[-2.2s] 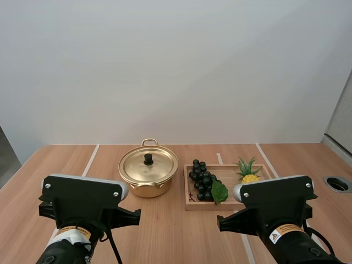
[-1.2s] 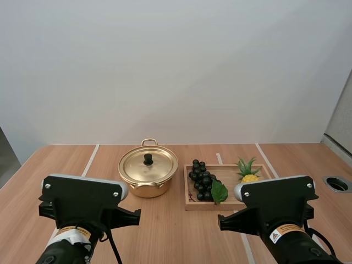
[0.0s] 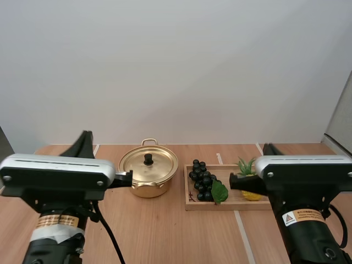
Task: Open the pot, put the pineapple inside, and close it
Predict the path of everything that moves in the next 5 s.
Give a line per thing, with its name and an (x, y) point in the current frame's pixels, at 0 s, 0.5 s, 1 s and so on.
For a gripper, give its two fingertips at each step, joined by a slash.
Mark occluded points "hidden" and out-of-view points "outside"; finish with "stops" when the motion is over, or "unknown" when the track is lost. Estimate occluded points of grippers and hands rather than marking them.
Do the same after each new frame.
robot's left gripper: (88, 135)/(88, 135) (38, 88)/(38, 88) outside outside (105, 78)/(105, 78) (125, 124)/(125, 124) (140, 143)/(140, 143) (144, 148)/(144, 148) (137, 145)/(156, 154) (145, 146)/(163, 157) (141, 145)/(158, 158)
robot's right gripper: (268, 150)/(268, 150) outside outside outside (279, 109)/(279, 109) (269, 131)/(269, 131) (271, 122)/(271, 122) (271, 123)/(271, 123) (261, 127)/(261, 127) (261, 130)/(261, 130) (261, 131)/(261, 131)

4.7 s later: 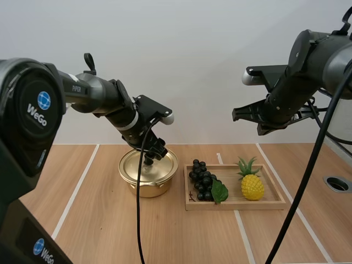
gold pot lid with black knob: (149, 164) (149, 164) (149, 164) (149, 164) (148, 155) (147, 120) hidden hidden hidden hidden hidden
robot's left gripper: (144, 145)/(161, 158) (142, 146)/(159, 158) (143, 152)/(159, 164) (145, 157)/(159, 166) (149, 158)/(156, 162) (146, 79)/(154, 84) outside outside outside outside outside
robot's right gripper: (261, 131)/(261, 131) (261, 131)/(261, 131) (261, 132)/(261, 132) (261, 132)/(261, 132) (261, 132)/(261, 132) (261, 128)/(261, 128) (255, 143)/(255, 143) (243, 153)/(262, 152) (238, 169)/(264, 169) (238, 183)/(265, 182) (238, 190)/(263, 189)

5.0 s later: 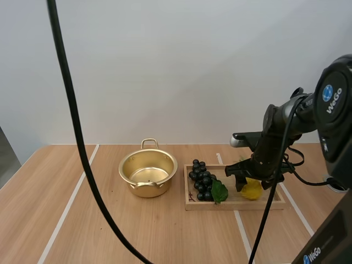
yellow toy pineapple: (251, 182) (251, 182) (252, 180) (254, 164) (243, 96) (191, 92) (166, 130) (151, 157) (152, 167) stops
robot's right gripper: (238, 190)/(263, 189) (238, 193)/(263, 191) (239, 191)/(262, 190) (242, 179)/(263, 177) (238, 99)/(261, 97) (167, 104)/(187, 99) (142, 151)/(158, 141) (145, 172)/(160, 163) (146, 181)/(161, 172) (146, 184)/(161, 175) (146, 184)/(160, 175)

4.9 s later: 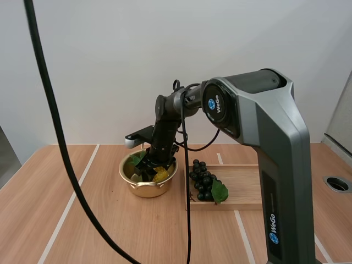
gold pot lid with black knob: hidden hidden hidden hidden hidden (110, 20) (133, 70) (140, 119) (146, 151) (149, 155) (149, 160)
robot's left gripper: outside outside outside outside outside outside (135, 79)/(144, 83) (142, 126)/(149, 130) (147, 145)/(154, 148) (149, 149)/(155, 152) (149, 152)/(156, 155)
robot's right gripper: (146, 184)/(160, 175) (144, 184)/(161, 174) (143, 175)/(160, 164) (139, 121)/(158, 109) (209, 64)/(224, 57) (264, 48)/(264, 48) (258, 93)/(258, 93) (269, 126)/(269, 126) (268, 134)/(268, 134) (267, 138)/(267, 138) (267, 138)/(267, 138)

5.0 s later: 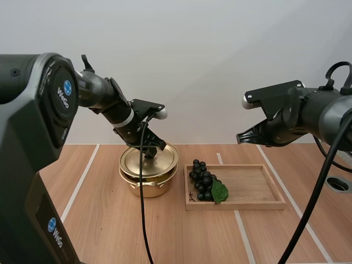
robot's left gripper: (149, 152)/(156, 155) (149, 156)/(155, 159) (147, 158)/(153, 161) (144, 157)/(154, 163) (139, 138)/(155, 146) (132, 35)/(154, 50) outside outside (51, 72)/(51, 72) (45, 110)/(45, 110) (42, 111)/(42, 111)
robot's right gripper: (267, 138)/(267, 138) (267, 138)/(267, 138) (267, 138)/(267, 138) (267, 138)/(267, 138) (266, 141)/(266, 141) (264, 142)/(264, 142) (269, 115)/(269, 115) (292, 67)/(293, 67) (289, 61)/(289, 61) (256, 76)/(256, 76) (253, 89)/(253, 89)

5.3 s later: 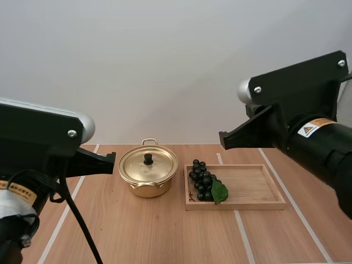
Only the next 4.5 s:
robot's left gripper: (63, 117)/(63, 117) (88, 142)/(88, 142) (93, 163)/(93, 163) (96, 174)/(96, 174) (96, 182)/(96, 182) (94, 184)/(94, 184) (94, 187)/(94, 187) (94, 191)/(94, 191) (94, 191)/(94, 191) unknown
robot's right gripper: (250, 109)/(250, 109) (257, 140)/(258, 140) (248, 158)/(249, 158) (249, 185)/(249, 185) (245, 193)/(245, 193) (248, 197)/(248, 197) (253, 198)/(253, 198) (251, 197)/(251, 197) (249, 197)/(249, 197) unknown

